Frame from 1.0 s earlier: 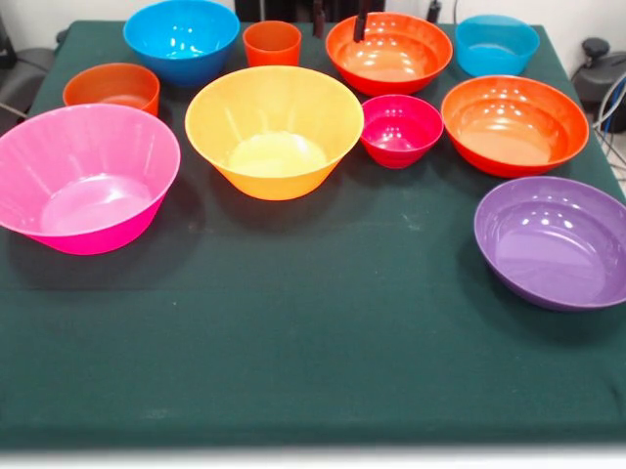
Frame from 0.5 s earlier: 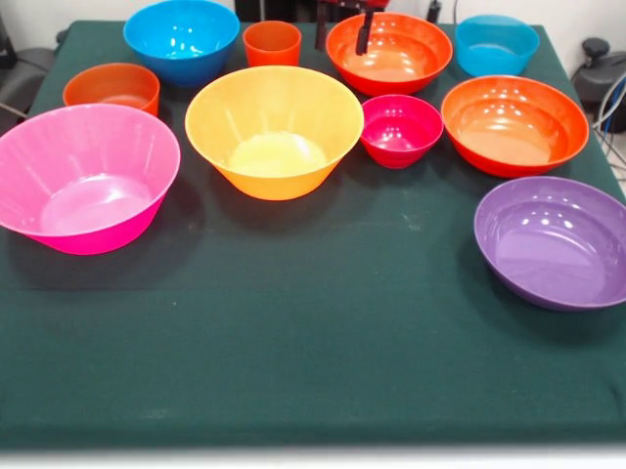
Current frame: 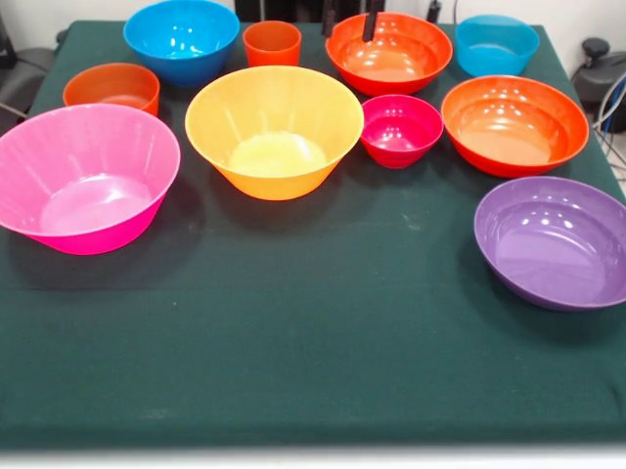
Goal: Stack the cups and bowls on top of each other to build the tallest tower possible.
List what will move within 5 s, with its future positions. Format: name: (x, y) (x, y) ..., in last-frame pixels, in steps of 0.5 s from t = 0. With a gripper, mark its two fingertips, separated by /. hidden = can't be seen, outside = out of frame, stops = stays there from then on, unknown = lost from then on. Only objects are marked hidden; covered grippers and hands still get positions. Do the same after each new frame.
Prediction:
orange shallow bowl: (389, 54) (389, 54) (389, 54) (389, 54) (385, 52) (366, 45) stops
robot gripper: (327, 35)/(367, 40) (326, 22)/(364, 28) (323, 25)/(362, 30) (340, 42)/(380, 49) (350, 43)/(388, 51) (333, 16)/(366, 26) outside outside (342, 23)/(380, 31) (338, 38)/(378, 46) (334, 46)/(375, 54)

